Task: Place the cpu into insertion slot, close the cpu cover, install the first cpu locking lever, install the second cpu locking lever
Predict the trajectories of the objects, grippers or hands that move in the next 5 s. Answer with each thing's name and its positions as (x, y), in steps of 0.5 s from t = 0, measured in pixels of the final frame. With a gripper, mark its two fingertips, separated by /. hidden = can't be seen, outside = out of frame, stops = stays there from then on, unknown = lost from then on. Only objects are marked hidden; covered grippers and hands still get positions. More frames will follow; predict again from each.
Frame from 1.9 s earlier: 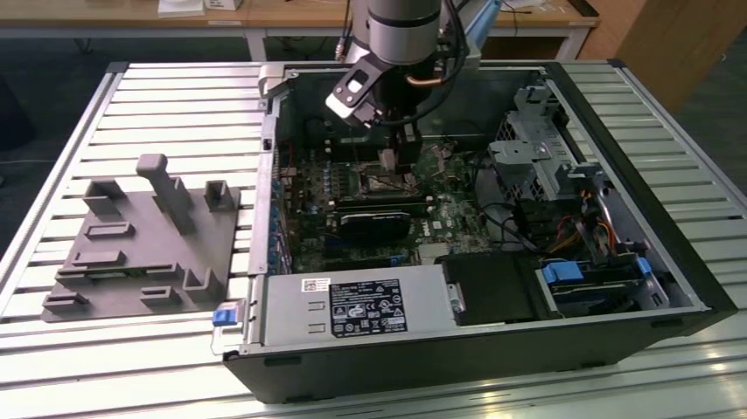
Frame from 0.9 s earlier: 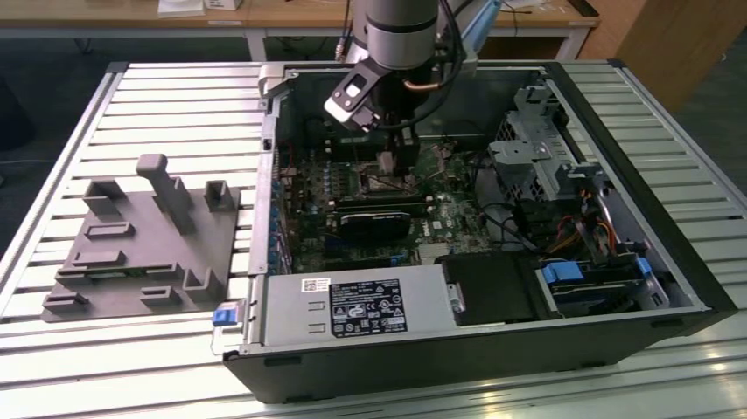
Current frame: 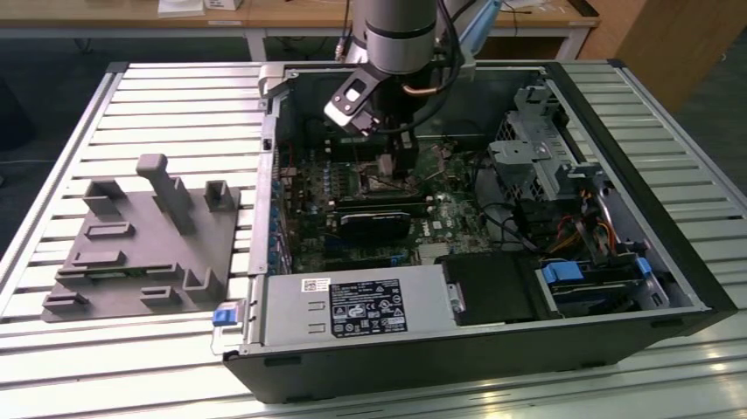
silver cpu chip: (393, 163) (393, 164) (391, 165) (390, 168) (388, 170) (386, 173) stops
gripper: (399, 182)/(394, 162) (398, 183)/(393, 162) (397, 184)/(392, 163) (394, 185)/(390, 164) (391, 187)/(387, 167) (390, 190)/(386, 170) stops

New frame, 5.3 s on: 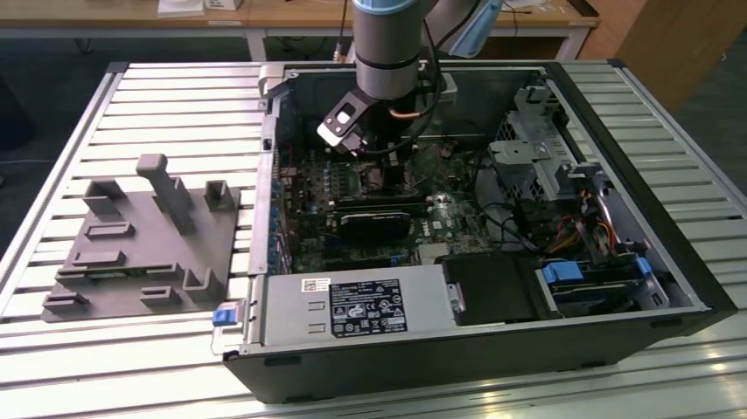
gripper: (388, 194)/(384, 174) (388, 196)/(383, 172) (388, 195)/(383, 172) (388, 194)/(383, 171) (388, 193)/(383, 170) (388, 193)/(383, 170) (388, 191)/(383, 168) (388, 188)/(383, 165) (388, 185)/(384, 167) (388, 183)/(386, 173) (388, 179)/(388, 178)

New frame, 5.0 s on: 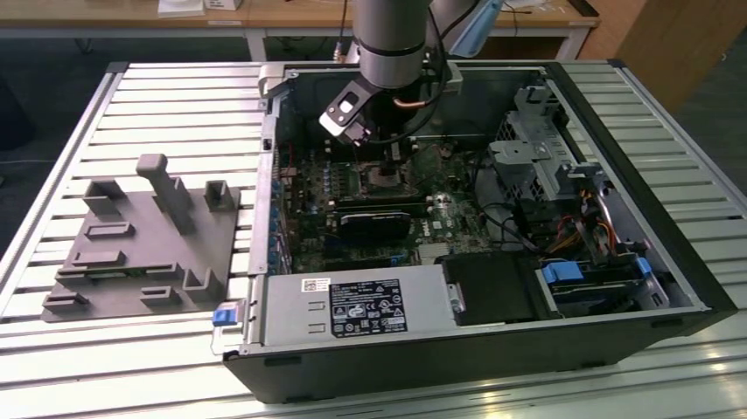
gripper: (388, 179)/(388, 178) (388, 178)/(388, 178) (388, 177)/(388, 177) (388, 176)/(388, 175) (388, 173)/(388, 173) (389, 171)/(388, 171) (389, 169)/(389, 168) (389, 166)/(389, 166) (390, 159)/(390, 159) (391, 151)/(391, 151) (391, 152)/(391, 152)

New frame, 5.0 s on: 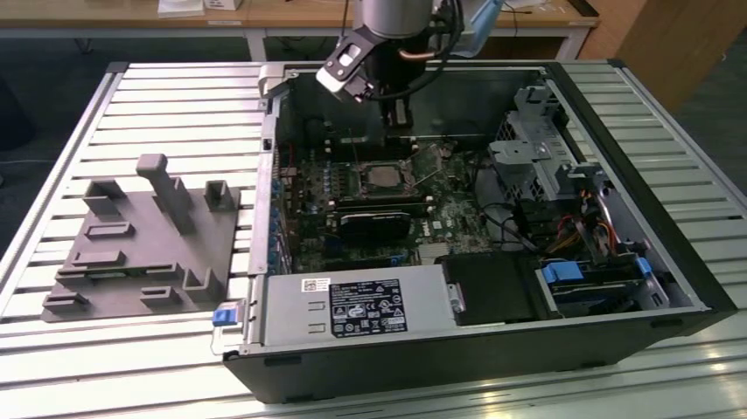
gripper: (391, 152)/(391, 152) (392, 156)/(392, 155) (397, 157)/(396, 157) (403, 157)/(403, 156) (404, 156)/(404, 156) (405, 155)/(405, 155) (410, 155)/(410, 154) (414, 155)/(414, 154) (417, 156)/(416, 156) (421, 157)/(421, 157) (426, 155)/(426, 155)

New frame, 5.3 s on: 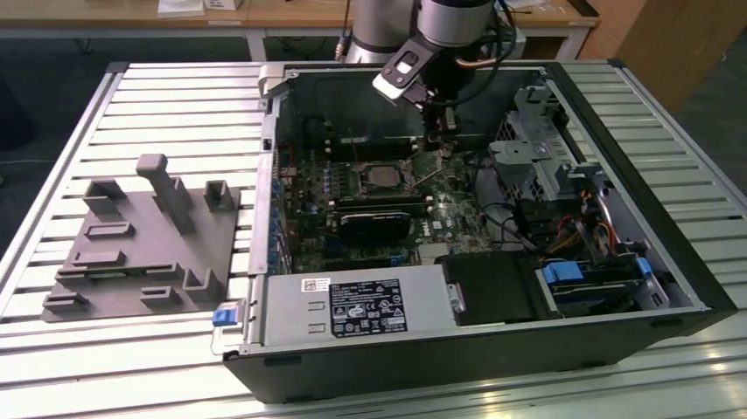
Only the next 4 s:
gripper: (429, 155)/(429, 155) (432, 155)/(432, 155) (434, 156)/(434, 155) (435, 156)/(435, 156) (436, 156)/(436, 156) (438, 156)/(438, 156) (442, 156)/(442, 156) (445, 155)/(445, 155) (448, 154)/(448, 154)

